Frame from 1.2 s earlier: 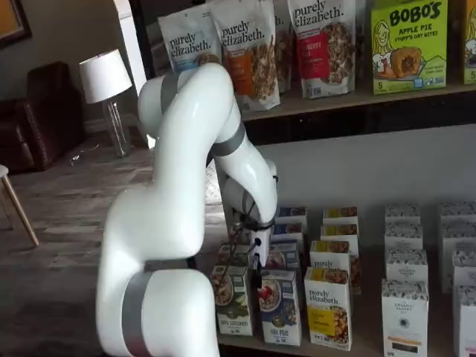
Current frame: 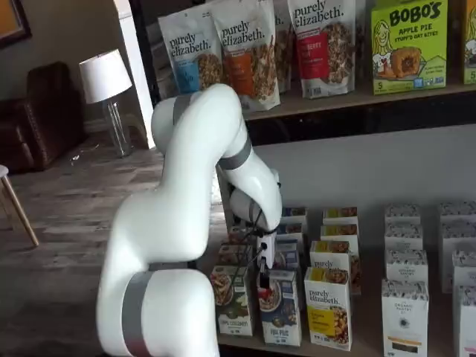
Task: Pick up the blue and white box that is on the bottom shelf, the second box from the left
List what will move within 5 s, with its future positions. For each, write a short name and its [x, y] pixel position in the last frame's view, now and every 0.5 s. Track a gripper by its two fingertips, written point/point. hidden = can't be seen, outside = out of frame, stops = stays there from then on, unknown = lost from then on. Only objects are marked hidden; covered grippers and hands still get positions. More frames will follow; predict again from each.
blue and white Flax Plus box: [280, 307] [280, 307] [280, 307] [280, 307] [280, 308] [279, 309] [277, 311] [271, 316] [262, 321] [251, 308] [244, 276]
gripper: [265, 285]/[270, 261] [269, 286]/[274, 263] [271, 291]/[276, 269] [272, 293]/[276, 273] [272, 292]/[275, 276] [272, 290]/[274, 279] [269, 292]/[271, 280] [264, 297]/[267, 284] [254, 304]/[257, 290] [242, 294]/[246, 279] [233, 255]/[238, 241]

